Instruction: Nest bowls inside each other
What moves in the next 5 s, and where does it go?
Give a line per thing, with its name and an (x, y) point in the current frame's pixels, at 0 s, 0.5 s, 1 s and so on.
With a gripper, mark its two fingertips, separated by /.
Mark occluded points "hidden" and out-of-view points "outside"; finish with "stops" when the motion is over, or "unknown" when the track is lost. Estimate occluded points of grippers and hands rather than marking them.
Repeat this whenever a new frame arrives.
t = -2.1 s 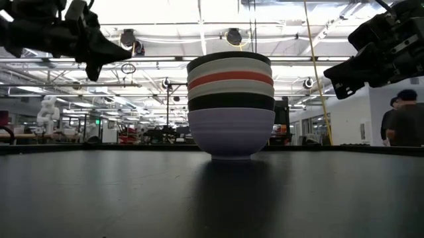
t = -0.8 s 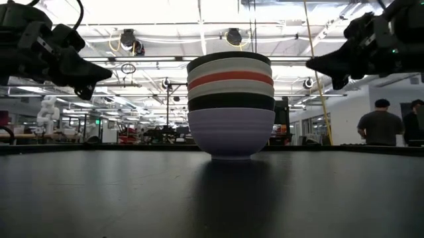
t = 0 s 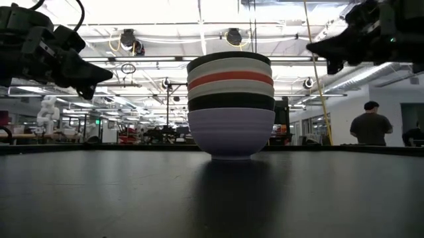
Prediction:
left gripper: (113, 75)/(88, 100) (109, 58)/(92, 89) (101, 58)/(92, 90) (101, 44)/(91, 78) (101, 34)/(90, 69) (96, 40)/(87, 73) (92, 46)/(84, 76) (89, 51)/(82, 79) (91, 56)/(82, 80) (93, 58)/(82, 80) (95, 55)/(82, 78)
right gripper: (307, 46)/(331, 74) (325, 23)/(341, 60) (349, 36)/(350, 71) (343, 36)/(352, 69) (338, 35)/(352, 67) (340, 33)/(351, 68) (342, 32)/(351, 69) (344, 31)/(351, 69) (345, 30)/(356, 64) (346, 38)/(359, 66) (340, 48)/(358, 75)

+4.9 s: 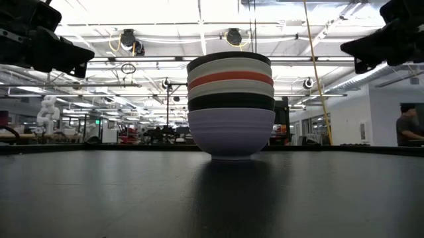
left gripper: (95, 54)/(82, 78) (97, 58)/(81, 79) (96, 63)/(80, 83) (95, 69)/(78, 88) stops
right gripper: (341, 47)/(358, 73) (336, 54)/(354, 79) (336, 57)/(354, 81) stops

